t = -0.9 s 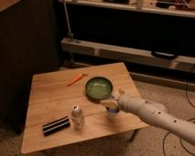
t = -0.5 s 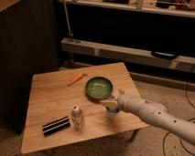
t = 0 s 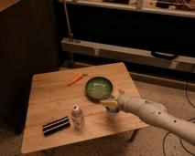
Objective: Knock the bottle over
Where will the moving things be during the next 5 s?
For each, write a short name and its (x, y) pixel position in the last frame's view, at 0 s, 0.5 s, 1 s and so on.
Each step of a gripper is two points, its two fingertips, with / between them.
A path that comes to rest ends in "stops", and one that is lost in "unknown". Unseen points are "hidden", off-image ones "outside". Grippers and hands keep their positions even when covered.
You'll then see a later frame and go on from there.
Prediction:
robot's right gripper: (102, 99)/(118, 89) (102, 99)/(118, 89) (102, 99)/(118, 89) (102, 99)/(118, 89) (94, 94)/(108, 81) (81, 93)/(89, 84) (95, 100)/(96, 99) (99, 109)/(99, 108) (90, 109)/(91, 108) (81, 110)/(82, 109) (79, 114)/(80, 113)

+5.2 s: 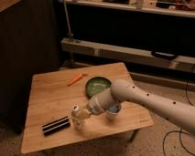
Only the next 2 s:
clear plastic bottle with white cap: (78, 118) (77, 117) (72, 109) (67, 106) (72, 109)
robot's right gripper: (77, 115)/(78, 114) (77, 110)/(78, 109) (73, 101)/(73, 100) (77, 99)/(78, 98) (77, 99)/(78, 98)

